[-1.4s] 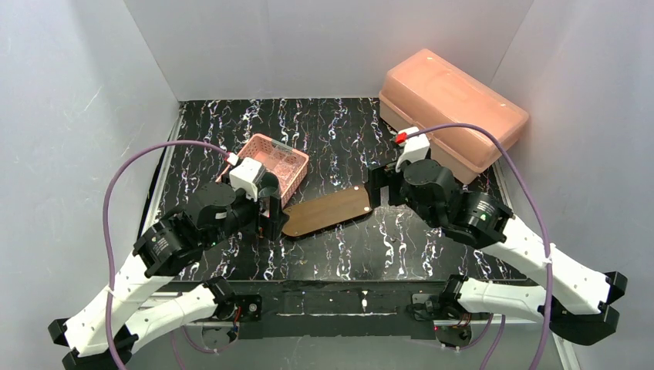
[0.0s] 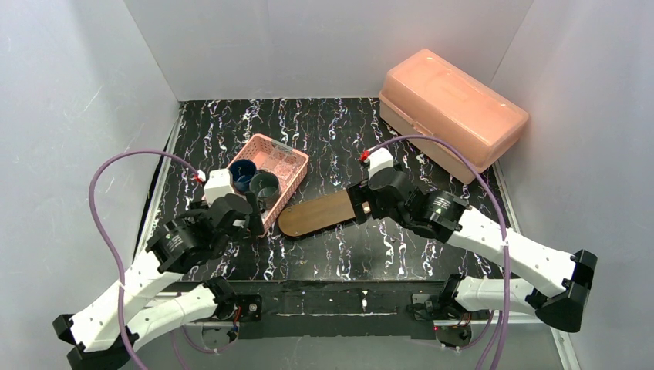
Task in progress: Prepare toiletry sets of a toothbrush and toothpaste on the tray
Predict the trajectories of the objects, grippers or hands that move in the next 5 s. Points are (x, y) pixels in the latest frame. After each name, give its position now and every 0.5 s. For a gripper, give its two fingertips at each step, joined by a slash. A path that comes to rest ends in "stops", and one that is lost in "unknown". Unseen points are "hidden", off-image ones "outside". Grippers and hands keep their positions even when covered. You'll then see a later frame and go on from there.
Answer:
pink perforated basket: (261, 182) (261, 182) (261, 182) (261, 182) (261, 182) (261, 182) (263, 181) (275, 174) (293, 166) (311, 160) (319, 157)
dark green mug: (265, 187) (265, 187) (265, 187) (265, 187) (265, 187) (265, 187) (265, 185) (276, 179) (291, 172) (308, 165) (315, 162)
dark blue mug: (242, 174) (242, 174) (242, 174) (242, 174) (242, 174) (242, 174) (246, 171) (263, 161) (283, 152) (304, 145) (316, 141)
toothpaste tube with red cap: hidden hidden (242, 203) (242, 203) (242, 203) (242, 203) (241, 199) (253, 186) (269, 174) (287, 164) (296, 158)
toothpaste tube with dark cap: hidden hidden (239, 212) (239, 212) (239, 212) (239, 212) (238, 208) (245, 195) (258, 180) (275, 168) (284, 160)
clear plastic holder: (280, 166) (280, 166) (280, 166) (280, 166) (280, 166) (280, 166) (285, 165) (300, 162) (319, 161) (337, 158) (346, 157)
robot's left gripper: (226, 222)/(259, 219) (218, 219)/(249, 209) (217, 221)/(241, 208) (218, 226)/(235, 212) (223, 223)/(235, 213) (229, 219)/(233, 215) (228, 213)/(231, 211) (237, 194)/(239, 192) (251, 177)/(253, 177) (269, 163)/(271, 162) (277, 156)/(279, 156)
robot's right gripper: (354, 205)/(384, 192) (355, 217)/(383, 202) (355, 217)/(384, 202) (357, 220)/(385, 205) (358, 222)/(386, 208) (360, 225)/(387, 211) (360, 228)/(388, 214) (364, 230)/(391, 215) (365, 232)/(392, 218) (367, 235)/(394, 221) (368, 238)/(395, 225)

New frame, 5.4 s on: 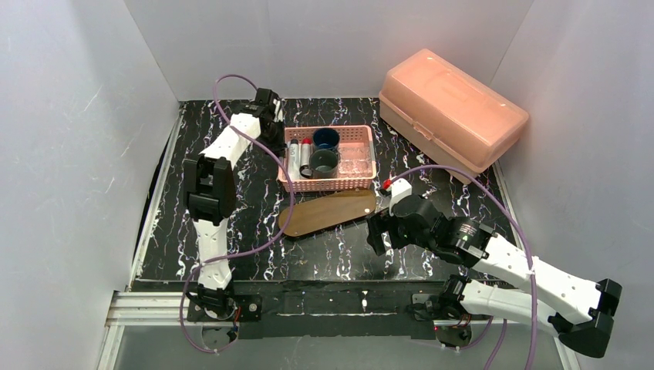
robot's left gripper: (284, 155)/(286, 155) (288, 160)/(290, 160) (290, 161)/(291, 161) (287, 160)/(302, 161) (267, 168)/(290, 168) (256, 204)/(284, 200) (265, 229)/(289, 220) (273, 228)/(295, 217) (276, 226)/(298, 216) stops
robot's right gripper: (368, 239)/(395, 225) (367, 239)/(394, 226) (367, 239)/(395, 227) (367, 239)/(395, 227) (364, 233)/(393, 221) (368, 220)/(396, 212) (378, 210)/(393, 208) (385, 209)/(390, 208) (380, 203)/(389, 203) (378, 205)/(386, 205) (375, 205)/(381, 205)

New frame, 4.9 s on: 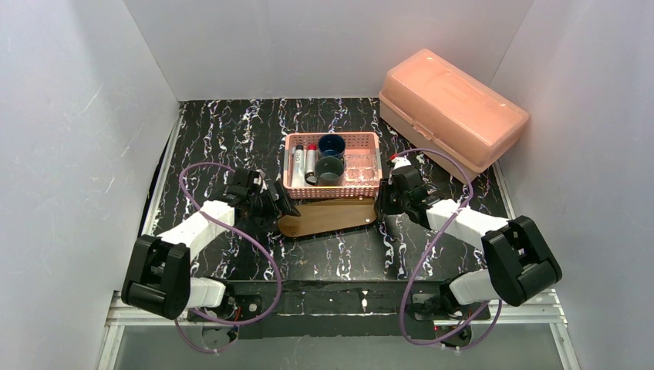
robot's left gripper: (280, 226)/(300, 216) (280, 227)/(300, 218) (279, 229)/(299, 220) (278, 229)/(299, 220) (277, 228)/(297, 220) (273, 230)/(294, 222) (272, 230)/(293, 222) (271, 218)/(292, 211) (282, 203)/(290, 201) (286, 203)/(288, 203) (288, 204)/(288, 204)
robot's right gripper: (376, 205)/(384, 204) (375, 205)/(380, 205) (375, 211)/(379, 211) (378, 219)/(381, 219) (378, 228)/(381, 228) (379, 248)/(382, 248) (376, 239)/(380, 238) (371, 221)/(377, 220) (376, 209)/(380, 208) (378, 210)/(382, 210) (379, 214)/(382, 214)

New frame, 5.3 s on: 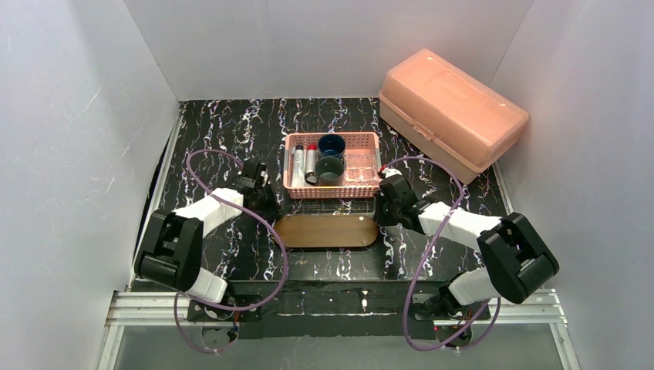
oval wooden tray: (326, 231) (324, 238) (323, 239) (323, 239) stops
robot's left gripper: (285, 215)/(285, 215) (284, 221)/(284, 221) (285, 226)/(285, 226) (276, 218)/(278, 217) (265, 208)/(272, 207) (251, 213)/(272, 212) (249, 214)/(273, 214) (248, 215)/(274, 214) (247, 217)/(274, 217) (252, 222)/(278, 223) (252, 223)/(278, 224)
robot's right gripper: (374, 218)/(377, 218) (374, 224)/(377, 224) (377, 230)/(379, 230) (377, 214)/(380, 213) (371, 213)/(374, 213) (364, 216)/(366, 216) (367, 223)/(369, 223) (365, 196)/(372, 195) (347, 175)/(361, 172) (320, 175)/(334, 169) (316, 180)/(328, 174)

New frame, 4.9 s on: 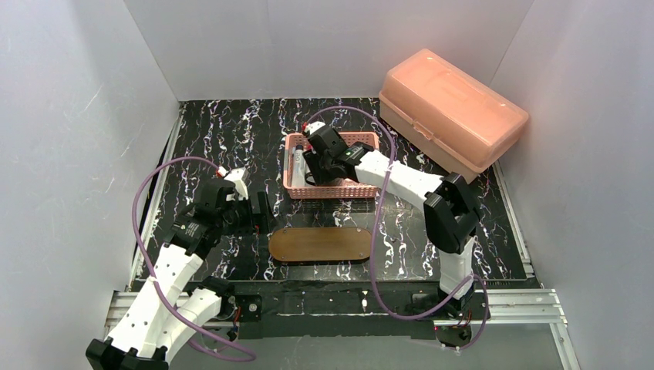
dark green mug: (329, 171) (329, 171) (329, 171) (328, 170) (326, 170) (315, 182) (298, 216) (294, 232) (291, 240) (289, 243) (285, 242)
robot's left gripper: (252, 223)/(278, 224) (251, 222)/(277, 224) (251, 222)/(277, 224) (251, 222)/(277, 224) (247, 220)/(273, 221) (229, 219)/(259, 217) (202, 224)/(233, 215) (192, 229)/(223, 216) stops
robot's right gripper: (316, 178)/(329, 172) (315, 183)/(323, 178) (318, 181)/(320, 180) (318, 176)/(320, 174) (316, 170)/(318, 169) (301, 187)/(303, 185) (288, 225)/(291, 223) (283, 241)/(285, 238) (281, 250)/(283, 248) (277, 251)/(279, 248) (273, 250)/(275, 248)

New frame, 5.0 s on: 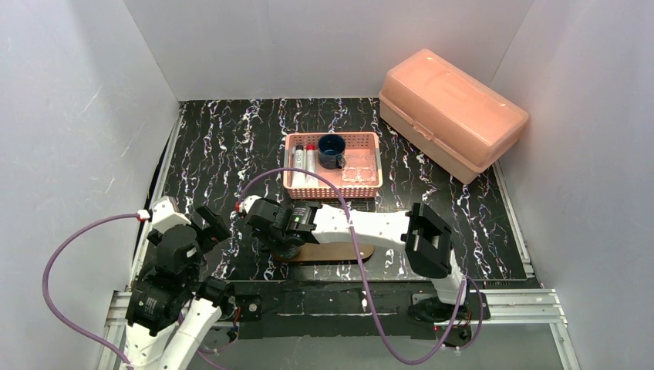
robot's right gripper: (273, 250)/(275, 248) (271, 252)/(273, 249) (269, 254)/(273, 250) (267, 257)/(275, 248) (265, 238)/(276, 227) (284, 208)/(296, 198) (305, 162)/(321, 155) (313, 155)/(328, 149) (314, 148)/(328, 144) (317, 153)/(322, 151) (318, 152)/(321, 151)

